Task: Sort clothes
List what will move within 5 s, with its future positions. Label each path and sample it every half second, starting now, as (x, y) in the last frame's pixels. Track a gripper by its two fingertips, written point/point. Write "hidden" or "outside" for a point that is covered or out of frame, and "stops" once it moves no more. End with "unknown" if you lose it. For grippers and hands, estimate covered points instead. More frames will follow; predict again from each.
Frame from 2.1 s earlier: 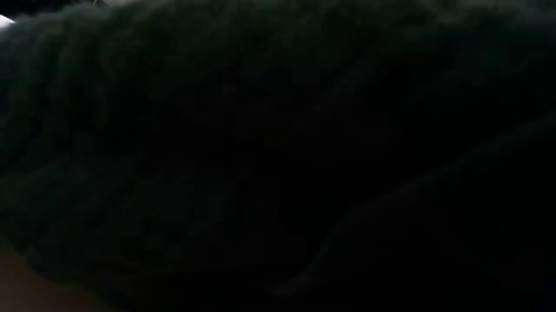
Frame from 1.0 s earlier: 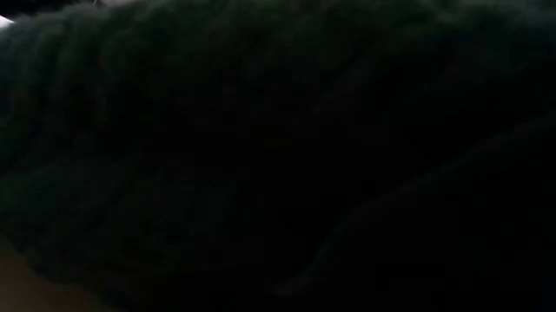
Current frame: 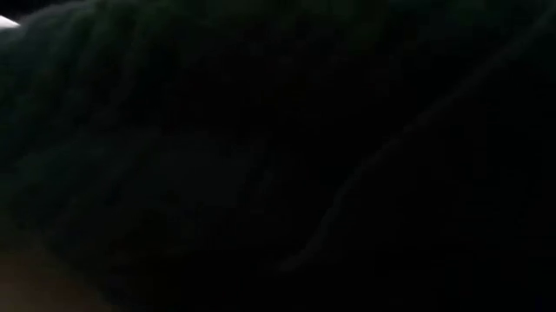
green sweater: (287, 142) (278, 147) (243, 82) (348, 68) (392, 51) (392, 49) (376, 69) (387, 94) (387, 103) (387, 112) (387, 117)
right gripper: outside (313, 82)/(330, 82) outside outside outside outside outside (373, 94)/(388, 94) (368, 96)/(390, 96) (363, 98)/(392, 98) (361, 100)/(393, 100)

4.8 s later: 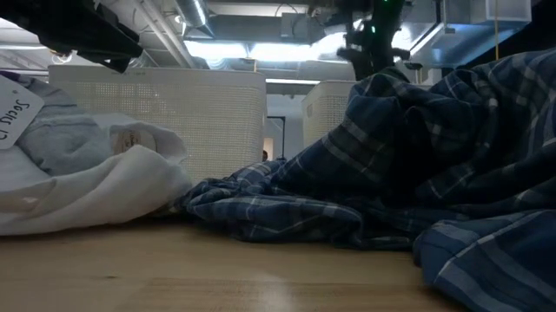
blue plaid shirt: (427, 180) (427, 180) (427, 180) (427, 181) (429, 188) (431, 196) (431, 196) (431, 196) (429, 196) (427, 195) (420, 186)
right gripper: (361, 100)/(393, 100) outside outside (371, 59)/(386, 59) (355, 142)/(374, 152) (336, 192)/(355, 206) (326, 192)/(347, 210) (315, 192)/(340, 215) (308, 206)/(321, 221) (309, 211)/(320, 221) (311, 179)/(323, 186)

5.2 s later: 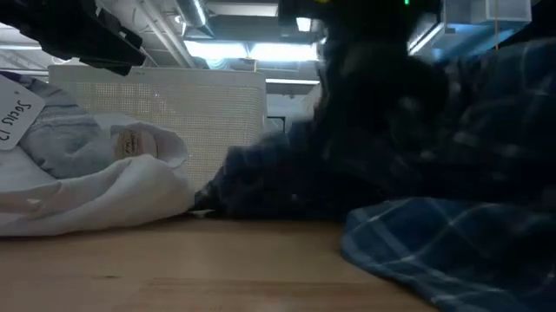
blue plaid shirt: (417, 180) (391, 149) (389, 157) (403, 176) (408, 187) (408, 187) (410, 189) (415, 197) (416, 197) (420, 198) (414, 192)
black sock: hidden hidden hidden (371, 187) (399, 187) (398, 184) (405, 183) (434, 178) (435, 179) (446, 183) (413, 161)
right gripper: (313, 156)/(325, 163) (282, 17)/(295, 22) outside (386, 104)/(404, 108) (404, 99)/(428, 98) (362, 44)/(381, 31) (327, 80)/(344, 67) (438, 110)/(462, 102) (391, 131)/(414, 127) (422, 178)/(447, 179) (393, 117)/(410, 119)

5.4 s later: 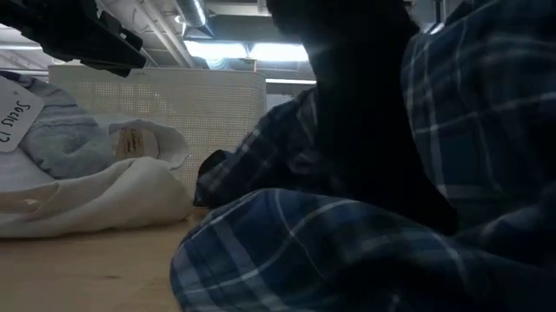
black sock: (369, 117) (360, 70) (373, 37) (386, 43) (391, 70) (394, 80) (395, 81) (395, 81) (395, 81) hidden hidden
right gripper: (330, 4)/(346, 4) outside outside (372, 4)/(382, 4) (387, 65)/(398, 65) (388, 83)/(409, 82) (367, 58)/(387, 59) outside (347, 29)/(361, 23) (361, 120)/(384, 122) (374, 169)/(404, 173)

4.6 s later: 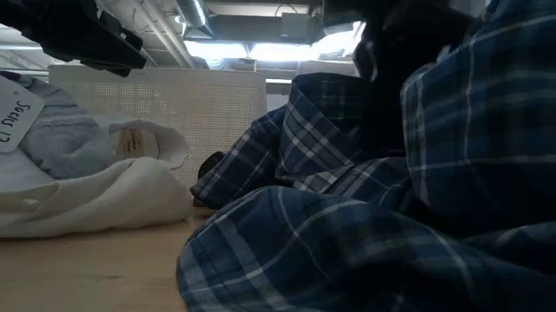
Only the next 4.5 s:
blue plaid shirt: (401, 184) (402, 190) (406, 199) (404, 200) (401, 179) (404, 146) (374, 111) (395, 76) (405, 85) (405, 98)
right gripper: (365, 143)/(389, 147) (373, 172)/(402, 176) (370, 188)/(393, 190) (372, 188)/(386, 190) (378, 135)/(389, 137) (382, 43)/(395, 45) outside outside (369, 22)/(381, 22) (358, 61)/(370, 61)

